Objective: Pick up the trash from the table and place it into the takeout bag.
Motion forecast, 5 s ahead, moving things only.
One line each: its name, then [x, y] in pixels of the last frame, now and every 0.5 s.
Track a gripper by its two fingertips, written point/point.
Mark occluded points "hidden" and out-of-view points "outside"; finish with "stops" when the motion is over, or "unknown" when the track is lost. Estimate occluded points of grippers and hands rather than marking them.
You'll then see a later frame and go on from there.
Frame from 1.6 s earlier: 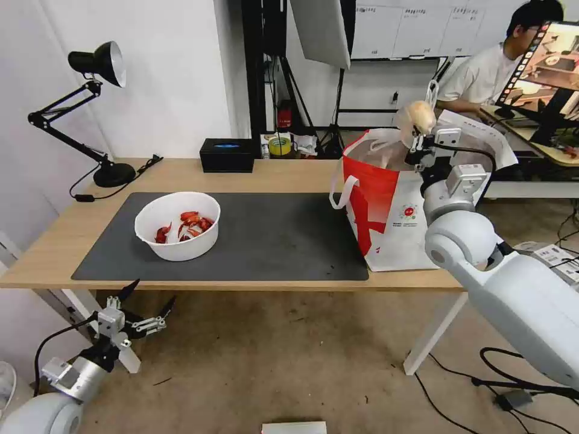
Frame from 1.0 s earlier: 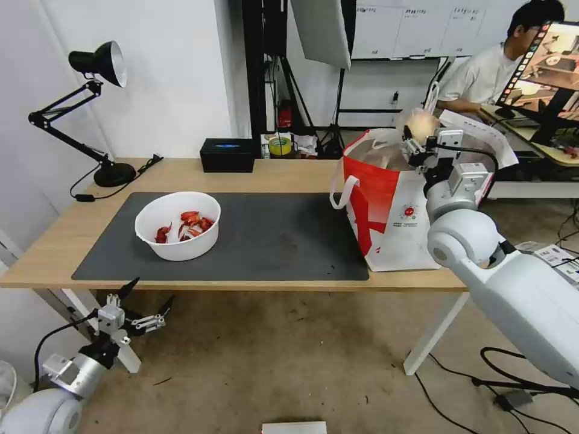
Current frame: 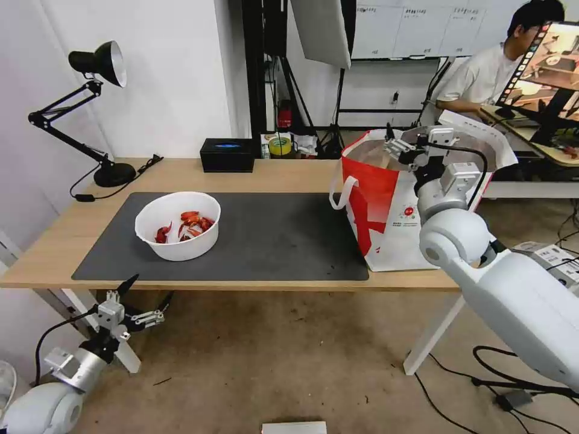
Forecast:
robot's left gripper: [138, 276]/[173, 291] [131, 278]/[167, 292] [117, 280]/[155, 293] [115, 284]/[152, 297] [117, 285]/[154, 298] [118, 282]/[156, 295] [66, 225]/[111, 230] [25, 197]/[73, 192] [76, 208]/[113, 201] [94, 217]/[123, 198] [108, 224]/[134, 204]
robot's right gripper: [436, 123]/[388, 125] [397, 158]/[352, 166] [387, 199]/[343, 210] [396, 256]/[355, 265] [403, 277]/[361, 283] [399, 281]/[358, 286] stops

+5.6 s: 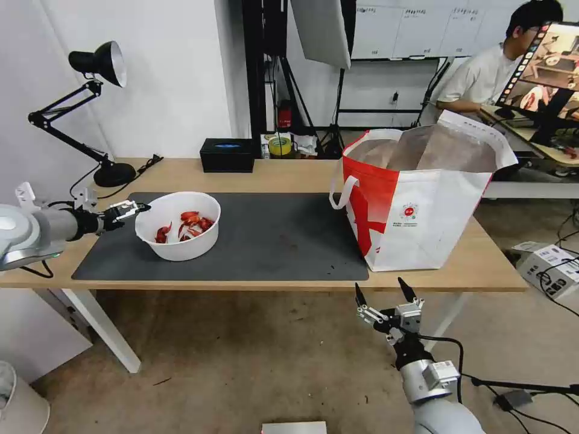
white bowl with crayfish shells: [177, 225] [177, 225] [177, 225] [177, 225] [177, 224] [178, 225] [180, 227] [208, 191] [257, 156] [308, 110] [358, 95]
robot's left gripper: [123, 223]/[150, 206] [132, 224]/[160, 208] [134, 226]/[163, 213] [129, 226]/[161, 219] [132, 229]/[163, 223] [140, 229]/[157, 226] [150, 222]/[151, 222] [177, 182]/[177, 182] [231, 148]/[231, 148] [272, 97]/[272, 97] [313, 89]/[313, 89]

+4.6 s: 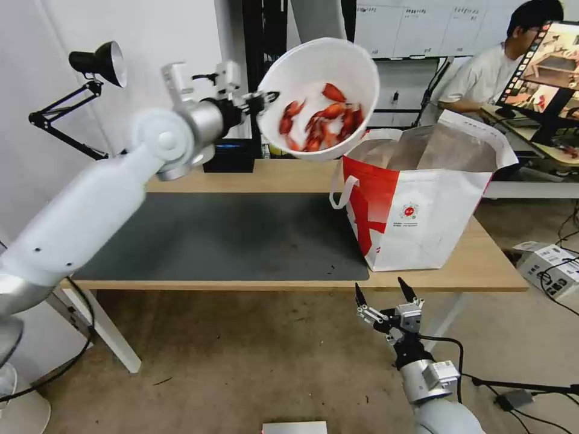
white bowl with crayfish shells: [318, 99] [367, 94] [379, 113] [384, 118] [385, 124] [397, 145] [386, 180] [382, 186] stops
robot's left gripper: [281, 92]/[281, 92] [324, 88]/[324, 88] [335, 107]/[335, 107] [339, 110]/[339, 110] [343, 107]/[343, 107] [358, 126]/[358, 126] [347, 143]/[357, 147] [320, 144]/[350, 152] [258, 139]/[293, 142] [199, 162]/[234, 165] [157, 203]/[195, 212]

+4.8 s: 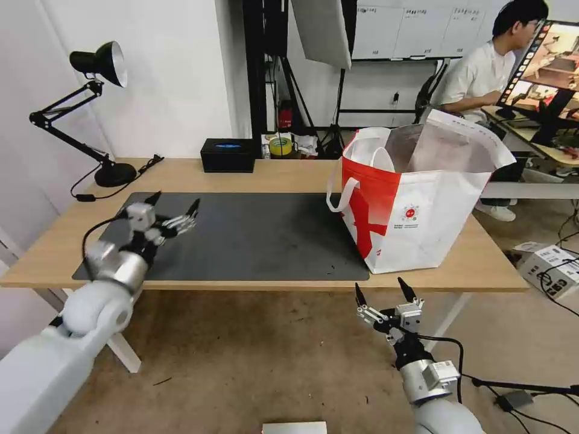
robot's left gripper: [162, 192]/[200, 199] [147, 215]/[184, 224] [121, 245]/[160, 252] [103, 268]/[144, 272] [97, 284]/[138, 286] stops

